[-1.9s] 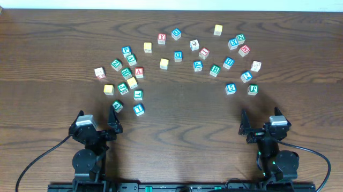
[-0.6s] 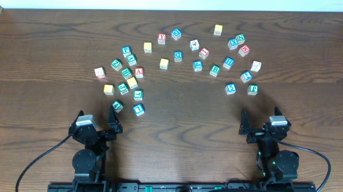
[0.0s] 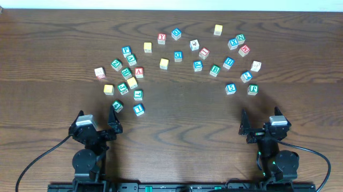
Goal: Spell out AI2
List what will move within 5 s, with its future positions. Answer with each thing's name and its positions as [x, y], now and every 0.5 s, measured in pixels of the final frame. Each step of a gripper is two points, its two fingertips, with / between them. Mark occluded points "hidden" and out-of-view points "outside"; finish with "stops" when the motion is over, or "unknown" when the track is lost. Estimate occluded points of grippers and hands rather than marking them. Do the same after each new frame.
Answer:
robot's left gripper: [83, 112]/[111, 107] [83, 112]/[111, 107] [83, 112]/[111, 107] [83, 112]/[111, 107] [83, 112]/[111, 107] [83, 112]/[111, 107] [82, 101]/[111, 96] [84, 81]/[114, 78] [94, 64]/[123, 62] [123, 62]/[149, 68] [132, 66]/[150, 66]

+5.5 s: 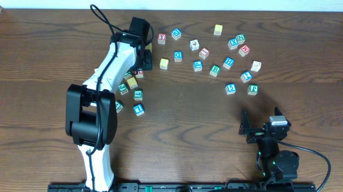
red letter A block: [139, 73] [139, 73] [139, 73] [139, 73] [139, 73] [139, 73] [139, 73] hidden [165, 84] [165, 89] [165, 86]
robot's left gripper: [131, 66]/[145, 65] [131, 68]/[145, 66] [132, 69]/[146, 68] [133, 69]/[146, 68] [133, 71]/[145, 70] [135, 71]/[143, 71] [136, 71]/[142, 71] [136, 63]/[143, 62] [160, 78]/[167, 78] [161, 87]/[167, 87] [161, 83]/[167, 82]

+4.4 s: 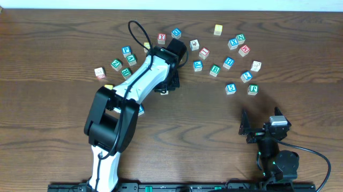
robot's left gripper: [161, 88]/[167, 87] [161, 83]/[167, 82] [161, 82]/[167, 81] [161, 84]/[167, 84] [160, 86]/[166, 85] [158, 86]/[168, 85] [154, 83]/[169, 83] [150, 63]/[167, 63] [149, 62]/[167, 62] [146, 65]/[165, 65] [130, 65]/[150, 63]

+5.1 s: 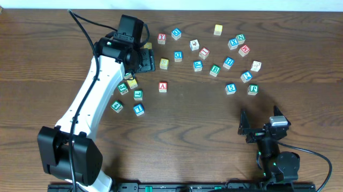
robot's left gripper: [130, 65]/[150, 63] [117, 64]/[138, 63] [103, 63]/[124, 61] [99, 64]/[127, 61] stops
robot's right gripper: [243, 109]/[272, 106] [243, 98]/[274, 93] [236, 68]/[264, 61] [226, 47]/[252, 38] [212, 39]/[234, 26] [204, 49]/[221, 34] [204, 43]/[221, 33] [198, 49]/[211, 42] [198, 55]/[209, 49] [199, 53]/[207, 50] [202, 52]/[207, 51]

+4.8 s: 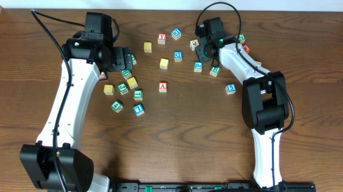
red letter I block: hidden hidden hidden hidden [182, 79] hidden hidden hidden hidden hidden [176, 87]
robot's right gripper: [201, 53]/[207, 50] [203, 52]/[207, 51] [206, 42]/[210, 41] [194, 63]/[199, 62] [178, 81]/[183, 81] [176, 85]/[180, 85] [174, 85]/[179, 85] [172, 86]/[178, 85] [171, 87]/[180, 87] [169, 78]/[182, 78] [205, 60]/[219, 61]

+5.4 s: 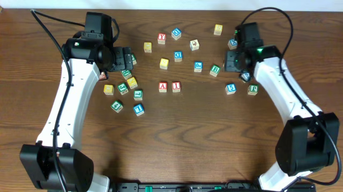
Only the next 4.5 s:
robot's right gripper: [228, 63]/[244, 64] [242, 65]/[260, 64] [238, 76]/[251, 74] [240, 74]/[251, 73] [241, 76]/[251, 74] [241, 76]/[252, 74] [244, 77]/[256, 75] [242, 77]/[251, 75] [241, 76]/[247, 76] [238, 74]/[247, 74]

